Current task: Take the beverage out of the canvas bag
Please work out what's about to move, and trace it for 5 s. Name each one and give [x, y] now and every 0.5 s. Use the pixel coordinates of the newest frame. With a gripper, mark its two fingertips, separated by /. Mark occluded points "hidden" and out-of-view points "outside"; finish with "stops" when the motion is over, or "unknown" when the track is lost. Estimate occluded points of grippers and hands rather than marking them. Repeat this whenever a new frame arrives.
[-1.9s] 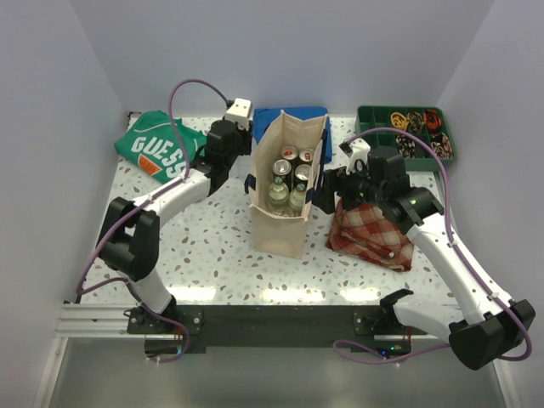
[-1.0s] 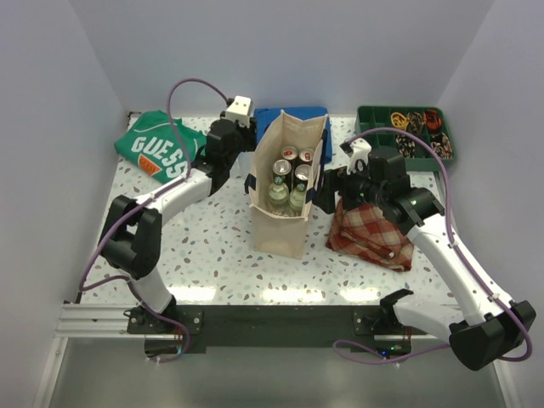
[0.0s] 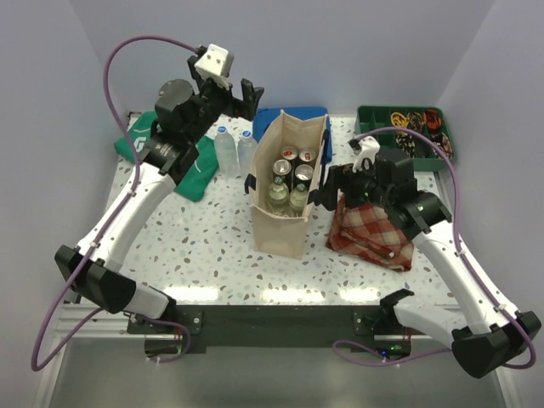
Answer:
robot's left gripper: [230, 74]/[263, 89] [259, 123]/[279, 144] [282, 154]/[300, 177] [278, 161]/[297, 182] [284, 172]/[303, 193] [284, 177]/[303, 198] [288, 184]/[307, 205] [289, 179]/[309, 200] [288, 175]/[309, 196] [293, 171]/[314, 191] [293, 179]/[312, 197]
robot's right gripper: [316, 195]/[341, 188] [309, 180]/[335, 181] [313, 179]/[332, 180] [320, 187]/[332, 187] [317, 197]/[329, 196] [314, 206]/[325, 205] [314, 210]/[327, 208] [315, 200]/[333, 197] [317, 201]/[335, 196] [314, 201]/[332, 194] [313, 200]/[331, 193]

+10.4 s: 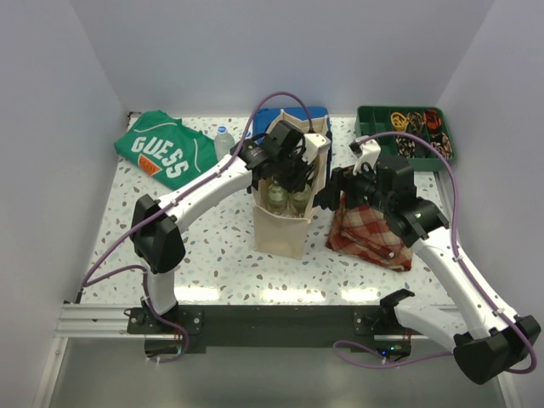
robot's left gripper: [298, 183]/[304, 189] [301, 172]/[307, 178] [301, 171]/[307, 177] [297, 187]/[303, 193] [296, 187]/[302, 192] [301, 179]/[310, 188] [302, 178]/[311, 187] [301, 183]/[310, 191] [303, 185]/[309, 190] [301, 184]/[307, 190] [302, 178]/[308, 183]

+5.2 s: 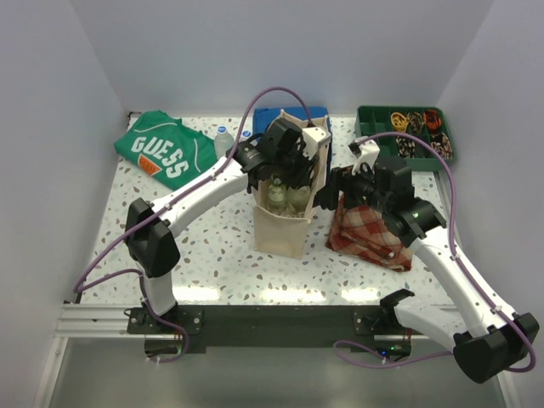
clear glass bottle with green cap: [298, 196] [298, 193] [299, 185] [299, 187] [298, 189] [297, 180] [293, 173] [287, 167] [280, 159] [273, 151] [257, 135]
robot's left gripper: [302, 176]/[308, 182] [302, 173]/[308, 179] [303, 166]/[309, 172] [301, 174]/[307, 180] [303, 165]/[309, 171] [301, 157]/[308, 163] [297, 146]/[304, 152] [292, 140]/[300, 146] [287, 132]/[295, 138] [280, 122]/[288, 128] [258, 104]/[267, 108]

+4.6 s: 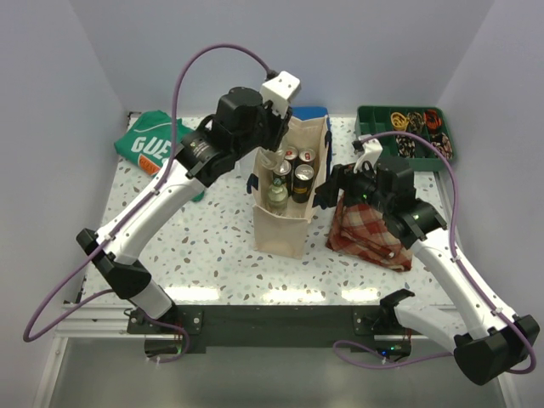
clear glass bottle with green cap: [272, 150] [253, 133] [238, 137] [231, 153] [229, 163] [233, 170] [239, 177] stops
robot's left gripper: [278, 120]/[287, 126] [254, 102]/[264, 106] [237, 95]/[247, 99] [231, 122]/[240, 125] [226, 134]/[235, 136] [229, 141]/[237, 143] [236, 157]/[244, 159] [240, 156]/[247, 158] [241, 155]/[249, 157] [239, 152]/[251, 154] [229, 138]/[254, 142]

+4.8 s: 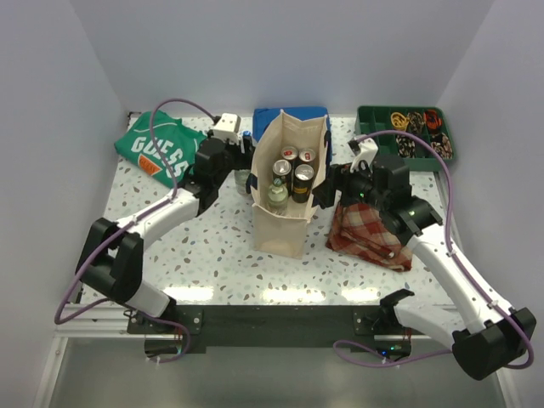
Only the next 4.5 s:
robot's left gripper: [234, 145]/[254, 148] [230, 88]/[260, 100] [279, 139]/[300, 158] [275, 154]/[297, 172] [275, 160]/[297, 177] [271, 171]/[294, 187] [270, 176]/[293, 191] [268, 180]/[291, 193] [272, 186]/[287, 194] [275, 184]/[282, 188]
robot's right gripper: [313, 190]/[333, 185] [313, 191]/[333, 185] [313, 194]/[332, 187] [313, 196]/[333, 189] [314, 196]/[332, 188] [309, 219]/[321, 211] [306, 232]/[317, 220] [304, 232]/[317, 220] [306, 230]/[320, 219] [307, 230]/[322, 218]

